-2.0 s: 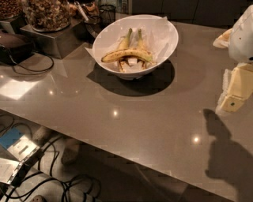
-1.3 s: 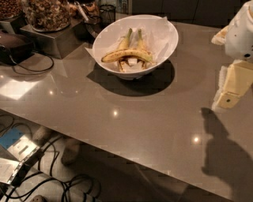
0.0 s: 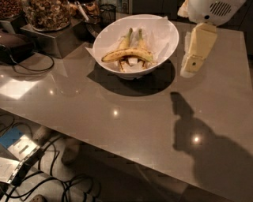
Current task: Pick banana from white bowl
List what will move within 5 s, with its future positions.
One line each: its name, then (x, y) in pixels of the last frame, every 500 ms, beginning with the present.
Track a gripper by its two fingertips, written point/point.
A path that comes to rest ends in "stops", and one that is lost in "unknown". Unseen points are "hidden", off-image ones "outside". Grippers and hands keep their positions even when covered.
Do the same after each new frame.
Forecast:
robot gripper: (186, 75)/(179, 14) (181, 67)/(173, 6) (168, 64)/(160, 10) (153, 60)/(146, 15) (151, 59)/(146, 14) (148, 57)/(146, 14) (145, 56)/(145, 17) (144, 58)/(144, 20) (143, 58)/(143, 22) (142, 59)/(142, 25) (141, 59)/(141, 26)

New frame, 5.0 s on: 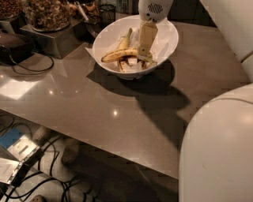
robot gripper: (141, 59)/(141, 26) (140, 56)/(140, 26) (140, 51)/(141, 24) (139, 53)/(140, 27) (138, 56)/(139, 30) (134, 57)/(135, 32) (130, 58)/(132, 33) (127, 58)/(128, 34) (125, 59)/(127, 36) (125, 61)/(126, 38) (127, 60)/(128, 43)

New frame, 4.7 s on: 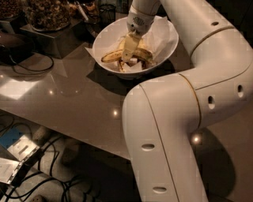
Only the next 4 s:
spotted yellow banana: (128, 54) (128, 54) (128, 55) (127, 53) (127, 49) (129, 46) (133, 43) (137, 41) (142, 43)
robot gripper: (125, 61)/(126, 39) (128, 59)/(129, 45) (129, 58)/(129, 47) (129, 57)/(130, 47) (128, 53)/(129, 43) (130, 50)/(131, 39) (134, 48)/(135, 35) (138, 46)/(139, 32) (142, 49)/(144, 34)

